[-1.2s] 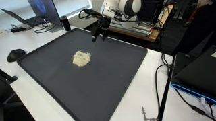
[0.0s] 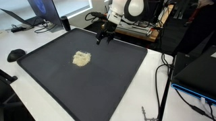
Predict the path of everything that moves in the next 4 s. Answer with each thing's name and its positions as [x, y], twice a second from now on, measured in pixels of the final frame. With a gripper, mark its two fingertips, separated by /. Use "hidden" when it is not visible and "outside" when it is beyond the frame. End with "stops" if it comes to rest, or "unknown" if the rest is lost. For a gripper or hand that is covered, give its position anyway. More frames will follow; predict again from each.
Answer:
gripper: [98, 45]/[106, 45] [96, 44]/[106, 45] [94, 42]/[105, 44] [89, 41]/[101, 43] [87, 43]/[100, 45] [82, 41]/[96, 43] [82, 39]/[95, 41] stops

